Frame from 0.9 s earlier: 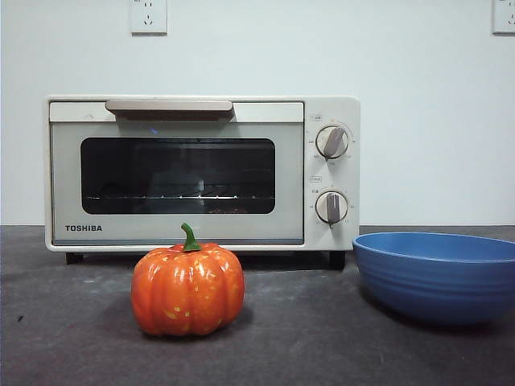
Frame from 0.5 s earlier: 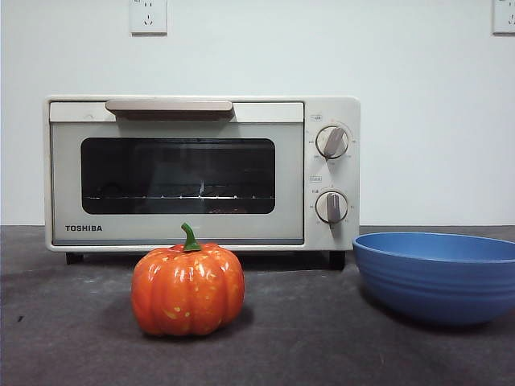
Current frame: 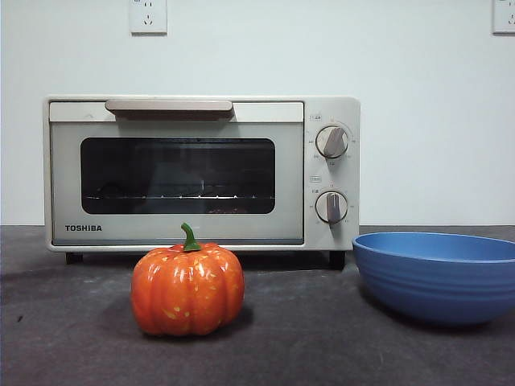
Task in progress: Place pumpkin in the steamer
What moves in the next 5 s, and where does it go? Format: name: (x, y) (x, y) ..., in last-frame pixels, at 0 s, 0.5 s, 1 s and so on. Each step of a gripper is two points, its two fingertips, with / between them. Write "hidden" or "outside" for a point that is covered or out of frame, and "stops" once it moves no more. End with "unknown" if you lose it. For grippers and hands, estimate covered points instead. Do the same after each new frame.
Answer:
orange pumpkin: (188, 289) (188, 289) (188, 289) (188, 289) (188, 289) (188, 289) (187, 289) (187, 291) (197, 293) (218, 258) (362, 138)
black robot gripper: outside outside outside outside outside (217, 53)/(281, 91) (150, 188)/(225, 205) (136, 262)/(217, 260) (133, 290)/(227, 275) (156, 266)/(250, 246) (308, 143)/(394, 129)

